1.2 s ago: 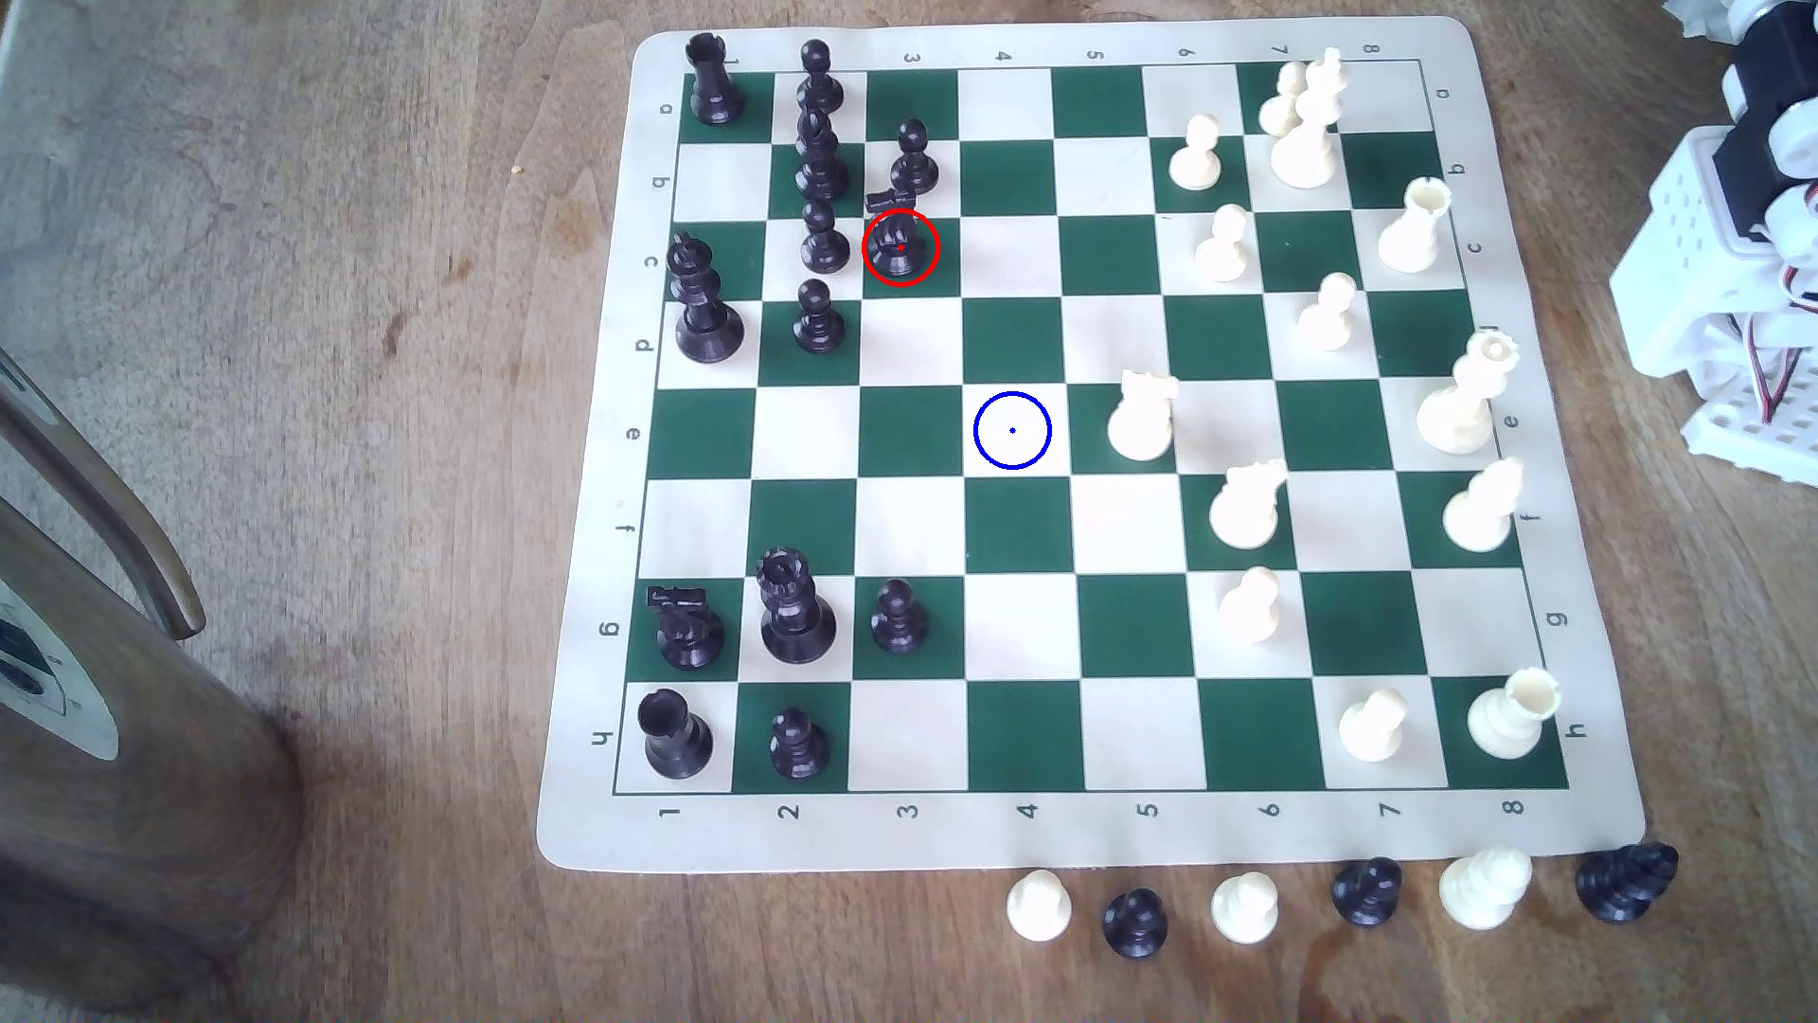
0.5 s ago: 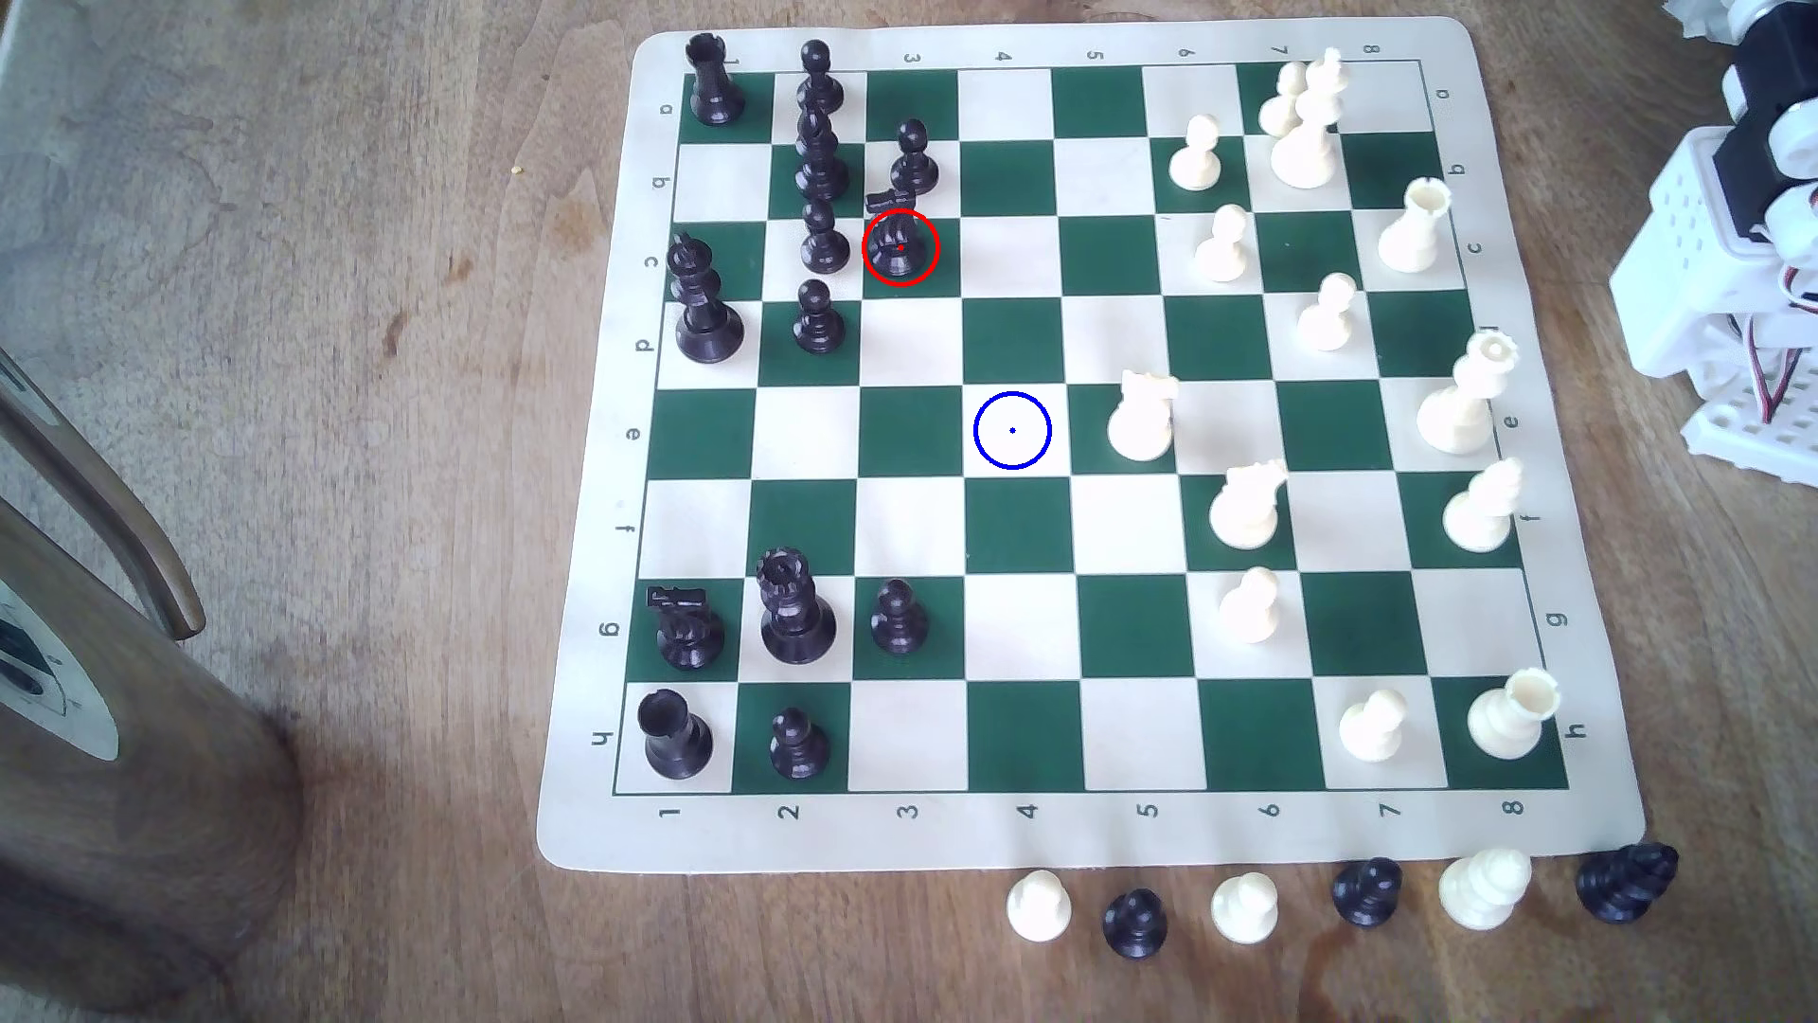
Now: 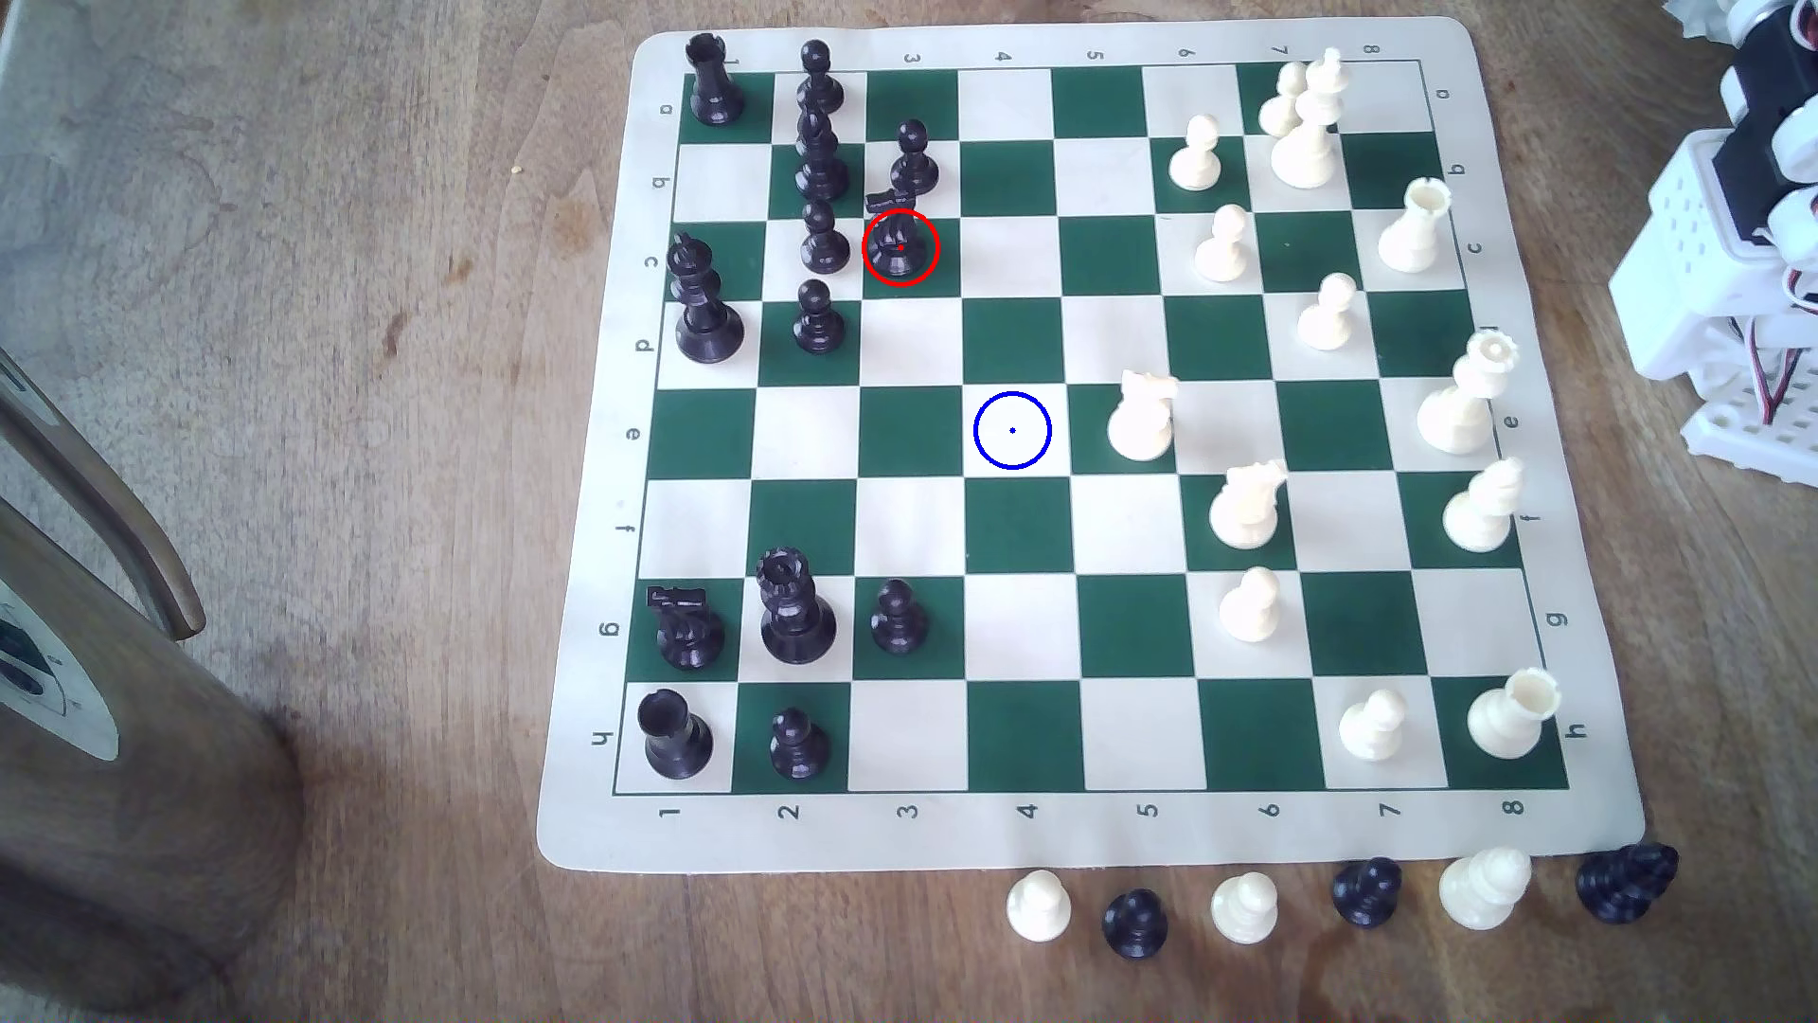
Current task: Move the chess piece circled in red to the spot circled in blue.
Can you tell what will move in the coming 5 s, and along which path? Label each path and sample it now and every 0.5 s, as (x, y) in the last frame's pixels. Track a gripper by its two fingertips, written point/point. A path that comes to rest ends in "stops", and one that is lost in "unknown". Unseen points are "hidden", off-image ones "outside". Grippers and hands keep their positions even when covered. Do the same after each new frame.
white gripper with orange fingertips: outside (1335, 63)/(1346, 14) (1103, 97)/(1106, 28) (975, 128)/(981, 57) (886, 156)/(900, 88) (883, 239)/(892, 168) (878, 240)/(887, 169) (875, 239)/(883, 168) (878, 236)/(888, 173) stops

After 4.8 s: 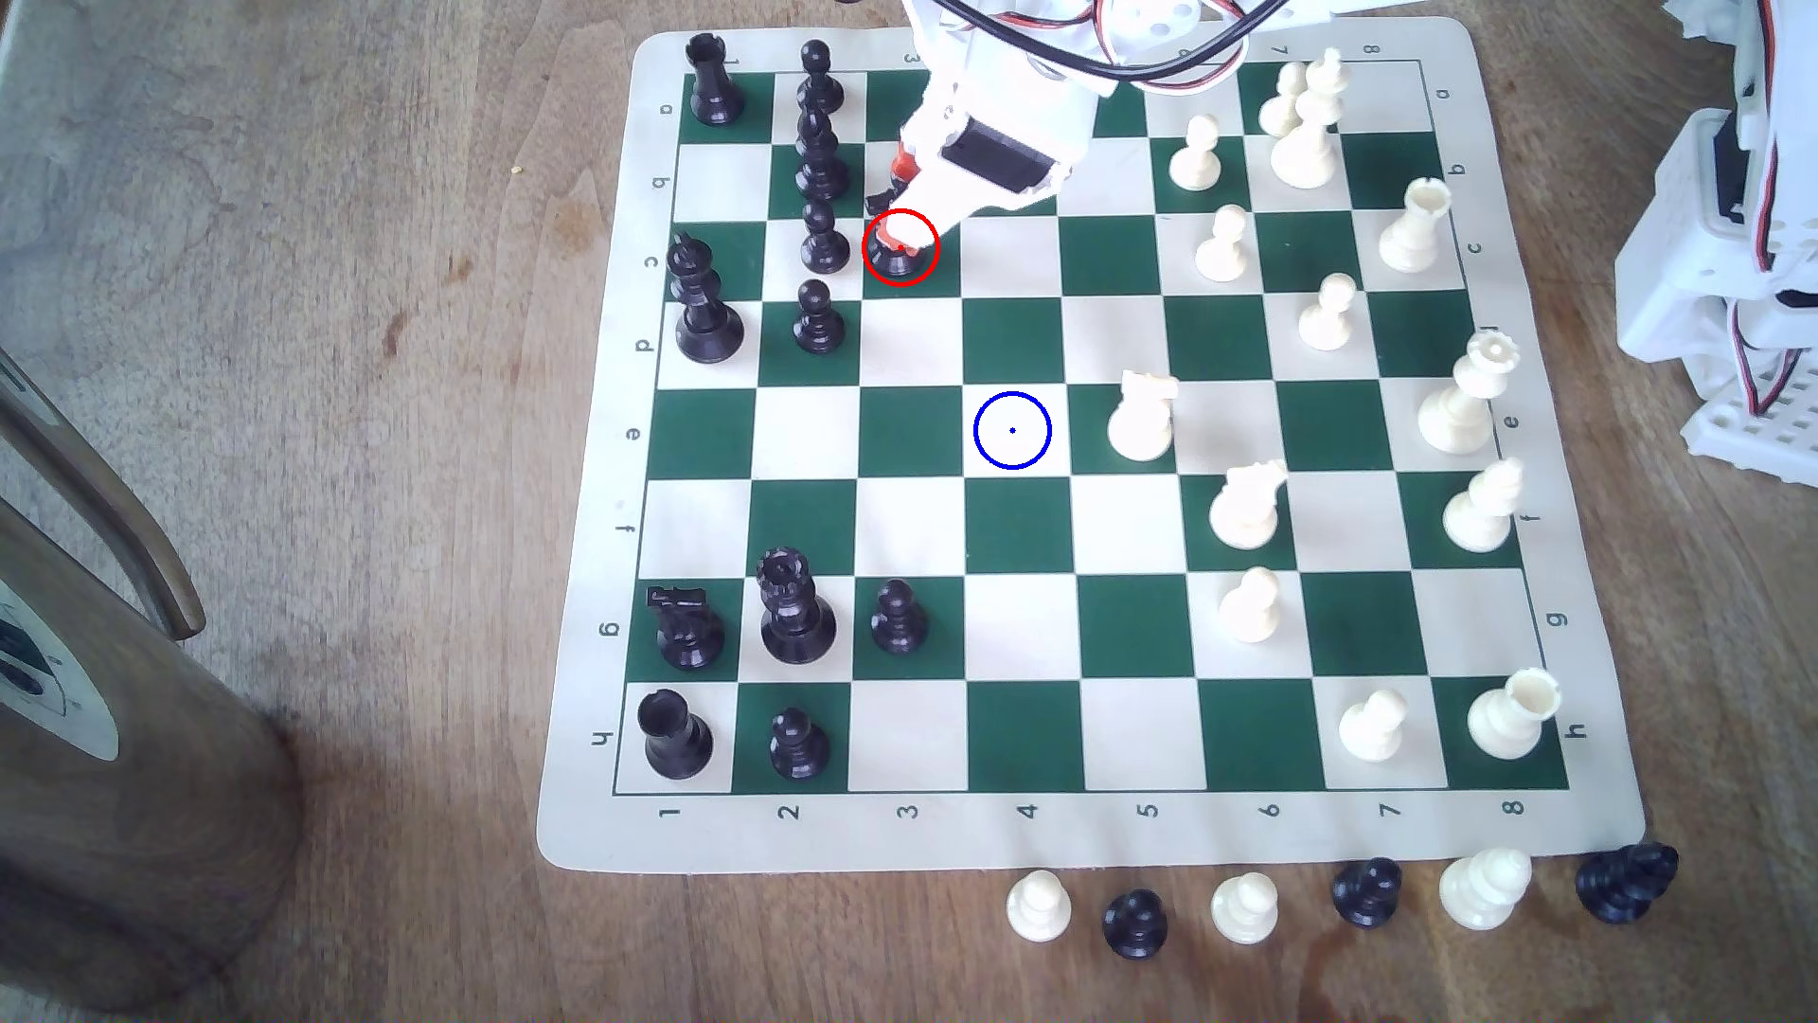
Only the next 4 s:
black knight chess piece: (898, 239) (891, 234) (876, 203) (899, 255) (997, 381) (991, 386) (1008, 409) stops
white gripper with orange fingertips: (883, 233)/(895, 182) (883, 221)/(890, 191) (874, 187)/(880, 161) (902, 234)/(905, 199) (1003, 367)/(1003, 332) (1003, 372)/(1000, 335) (1014, 389)/(1011, 358) (1017, 397)/(1013, 364) (1020, 403)/(1014, 369)

